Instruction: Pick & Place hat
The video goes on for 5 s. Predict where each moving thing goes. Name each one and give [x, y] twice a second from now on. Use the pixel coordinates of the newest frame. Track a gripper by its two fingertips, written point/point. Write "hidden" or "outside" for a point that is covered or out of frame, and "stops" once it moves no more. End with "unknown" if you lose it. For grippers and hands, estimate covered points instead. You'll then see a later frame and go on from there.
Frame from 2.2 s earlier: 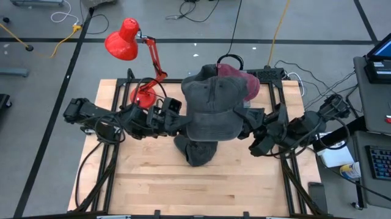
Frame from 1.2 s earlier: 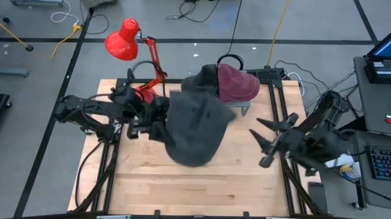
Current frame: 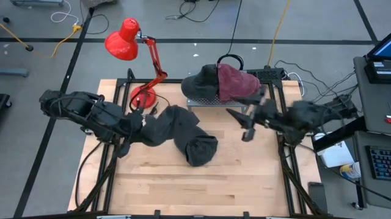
dark gray baseball cap: [172, 125] [186, 132] [195, 136] [197, 133] [198, 132] [225, 145] [213, 102] [202, 64] [196, 54] [191, 71] [196, 78]
robot's left gripper: [153, 141]/[153, 142] [161, 142]/[161, 142] [170, 142]/[170, 142] [171, 141]/[171, 141] [174, 137]/[174, 138] [171, 122]/[173, 132] stops
robot's right gripper: [228, 109]/[231, 98] [204, 117]/[204, 108] [208, 137]/[205, 128] [210, 143]/[207, 135] [211, 140]/[210, 138] [220, 137]/[219, 136] [211, 102]/[211, 100] [200, 48]/[200, 47] [189, 38]/[189, 38] [189, 59]/[190, 59] [196, 63]/[198, 63]

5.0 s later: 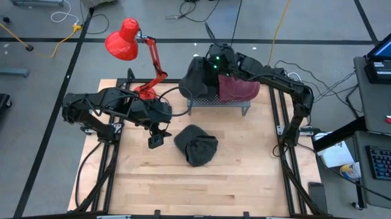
robot's left gripper: [170, 122]/[171, 134] [169, 124]/[171, 136] [170, 124]/[171, 136] [170, 124]/[171, 136] [173, 123]/[173, 136] [173, 126]/[169, 139] [179, 135]/[171, 146] [181, 141]/[174, 151] [178, 143]/[173, 153] [179, 142]/[176, 148] [177, 153]/[177, 153]
robot's right gripper: [196, 63]/[198, 63] [208, 64]/[210, 64] [214, 75]/[215, 74] [211, 72]/[220, 69] [217, 65]/[226, 61] [220, 91]/[227, 84] [226, 108]/[230, 99] [242, 112]/[243, 101] stops

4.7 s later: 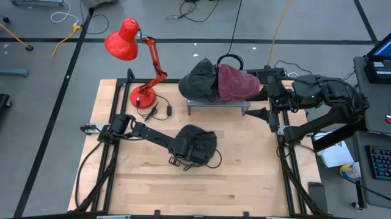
dark gray baseball cap: [196, 145] [197, 155] [182, 159] [180, 159] [180, 159] [185, 155] [190, 152] [198, 137] [229, 143] [215, 127] [214, 112]
robot's left gripper: [178, 144]/[178, 145] [175, 158]/[175, 158] [166, 167]/[166, 167] [154, 170]/[154, 170] [155, 164]/[155, 164] [155, 164]/[155, 164] [162, 160]/[161, 161] [177, 146]/[175, 148] [168, 121]/[168, 124] [151, 116]/[151, 120] [155, 132]/[154, 135]
robot's right gripper: [244, 112]/[245, 101] [246, 113]/[245, 101] [245, 113]/[245, 102] [228, 126]/[226, 119] [217, 144]/[213, 138] [210, 161]/[206, 154] [210, 158]/[209, 157] [219, 148]/[217, 148] [239, 136]/[237, 136] [229, 125]/[228, 124] [212, 103]/[211, 102]

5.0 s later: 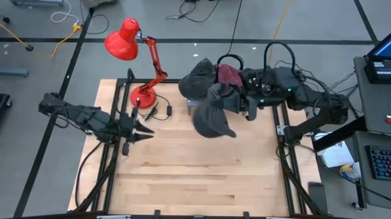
dark gray baseball cap: [214, 112] [209, 102] [204, 81] [198, 66] [195, 71] [195, 74] [199, 76] [199, 77] stops
robot's right gripper: [212, 103]/[211, 102] [200, 91]/[200, 91] [189, 62]/[189, 61] [190, 47]/[191, 47] [187, 50]/[187, 49] [187, 63]/[188, 63] [201, 65]/[202, 65] [209, 70]/[210, 69] [213, 79]/[214, 78] [212, 79]/[216, 73] [213, 72]/[218, 65]

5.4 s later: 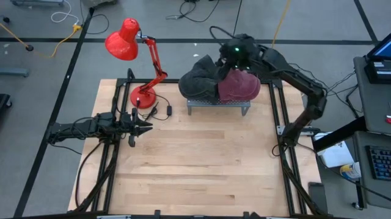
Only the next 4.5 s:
robot's right gripper: [214, 64]/[220, 57] [221, 79]/[226, 72] [241, 99]/[245, 92] [245, 111]/[248, 103] [244, 115]/[247, 108] [242, 122]/[244, 114] [241, 125]/[243, 118] stops

